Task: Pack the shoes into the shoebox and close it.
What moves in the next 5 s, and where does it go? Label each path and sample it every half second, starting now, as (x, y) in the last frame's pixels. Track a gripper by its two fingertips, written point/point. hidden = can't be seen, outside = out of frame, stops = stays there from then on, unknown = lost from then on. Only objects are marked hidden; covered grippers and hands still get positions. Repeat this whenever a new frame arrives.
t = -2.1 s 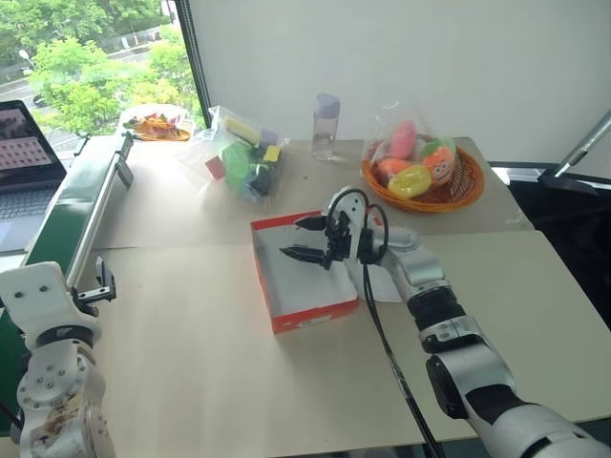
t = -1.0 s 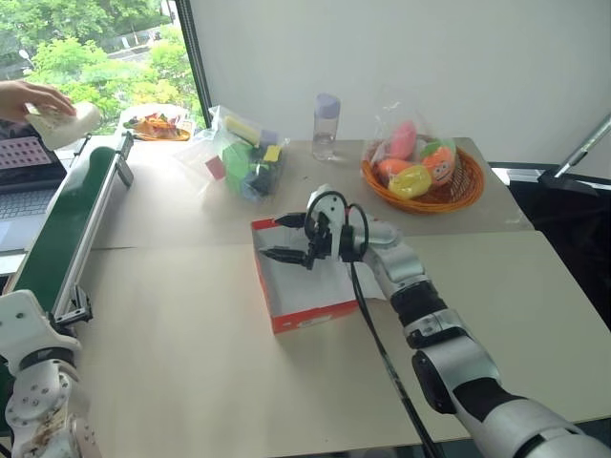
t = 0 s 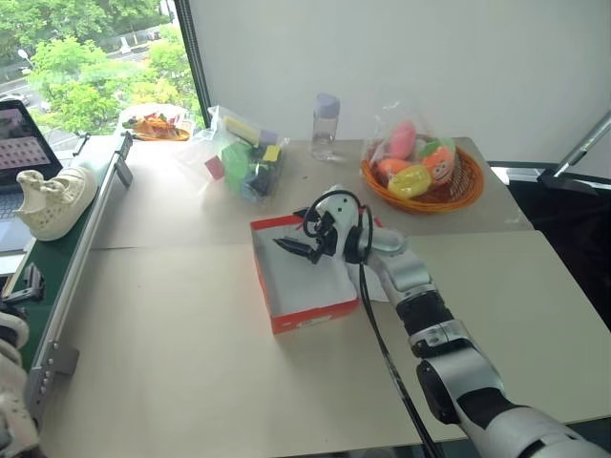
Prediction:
cream clog shoe: (56, 203) (33, 246) (24, 282) (29, 281) (138, 235) (261, 207) (296, 215) (314, 240) (330, 264) (329, 268) (327, 271)
left gripper: (0, 269)/(32, 264) (0, 291)/(13, 302) (0, 305)/(35, 316) (10, 298)/(42, 309) (124, 256)/(157, 263) (243, 228)/(275, 237) (259, 230)/(291, 241) (244, 245)/(276, 260) (234, 258)/(267, 276) (216, 256)/(254, 270) (198, 254)/(241, 263)
right gripper: (273, 239)/(292, 212) (274, 239)/(295, 213) (279, 240)/(300, 215) (281, 240)/(302, 215) (281, 219)/(299, 203) (283, 193)/(297, 189) (299, 199)/(310, 198) (315, 221)/(325, 218) (327, 246)/(337, 238) (312, 231)/(326, 217) (296, 216)/(316, 197)

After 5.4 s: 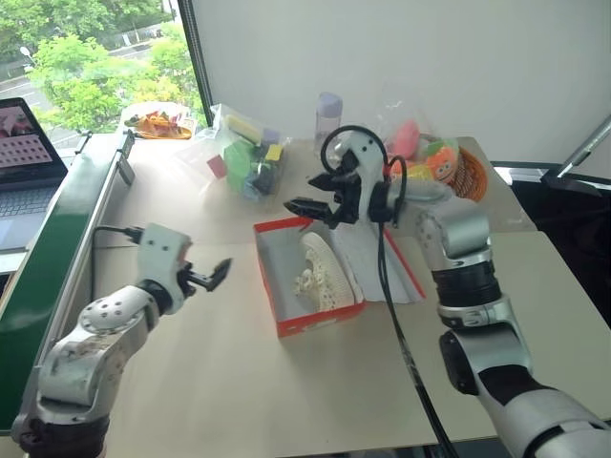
cream clog shoe: hidden hidden hidden (93, 147) (76, 173) (60, 207) (42, 246) (31, 283) (60, 259) (138, 177) (250, 158)
left gripper: (184, 252)/(231, 259) (9, 288)/(107, 282) (0, 292)/(43, 280) (0, 283)/(56, 271) (0, 272)/(62, 262) (0, 260)/(54, 249) (0, 260)/(53, 249) (8, 275)/(35, 271) (34, 257)/(50, 253) (111, 176)/(130, 172) (223, 160)/(237, 158)
right gripper: (284, 204)/(307, 181) (250, 234)/(265, 202) (241, 249)/(256, 215) (243, 251)/(258, 219) (246, 247)/(261, 216) (252, 244)/(269, 214) (261, 243)/(278, 212) (264, 241)/(282, 211) (263, 233)/(282, 206) (261, 198)/(284, 182) (281, 156)/(290, 153)

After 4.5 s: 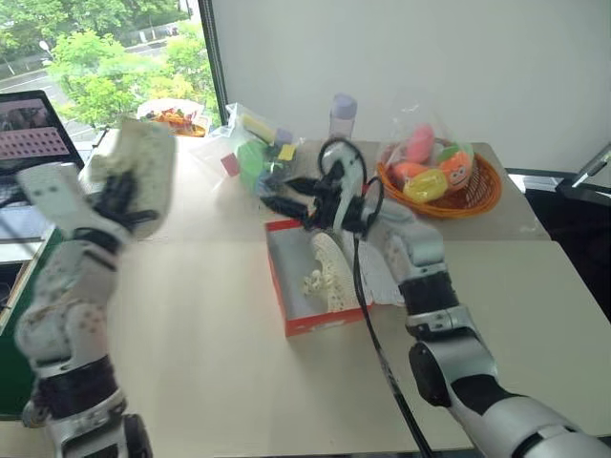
cream clog shoe: (138, 177) (250, 158) (282, 171) (289, 204) (297, 238) (304, 268) (303, 274) (303, 281) (305, 277) stops
left gripper: (111, 176)/(130, 172) (223, 160)/(237, 158) (258, 170)/(271, 167) (241, 194)/(256, 195) (224, 218)/(242, 222) (209, 239)/(229, 247) (212, 242)/(232, 250) (216, 245)/(236, 253) (223, 245)/(243, 256) (261, 256)/(274, 273) (261, 248)/(277, 277)
right gripper: (261, 198)/(284, 182) (281, 156)/(290, 153) (280, 158)/(290, 156) (288, 193)/(299, 190) (297, 228)/(307, 223) (302, 260)/(312, 252) (296, 266)/(304, 259) (291, 275)/(298, 267) (296, 264)/(317, 244) (345, 234)/(358, 222) (388, 284)/(401, 278)

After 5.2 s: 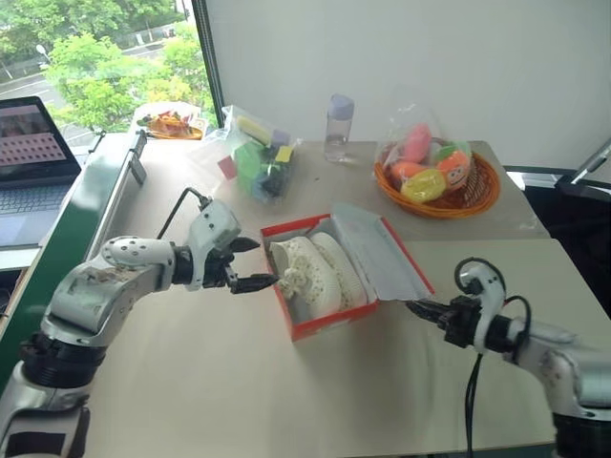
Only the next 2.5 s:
red shoebox with hinged lid: (336, 271) (342, 266) (341, 257) (325, 260) (311, 274) (308, 274)
left gripper: (261, 244)/(279, 279) (254, 255)/(271, 292) (245, 267)/(261, 307) (239, 277)/(255, 318) (235, 284)/(251, 325) (234, 289)/(251, 331)
right gripper: (406, 303)/(418, 301) (397, 290)/(406, 288) (403, 242)/(412, 240) (361, 200)/(369, 199) (296, 230)/(303, 225) (278, 279)/(285, 271)

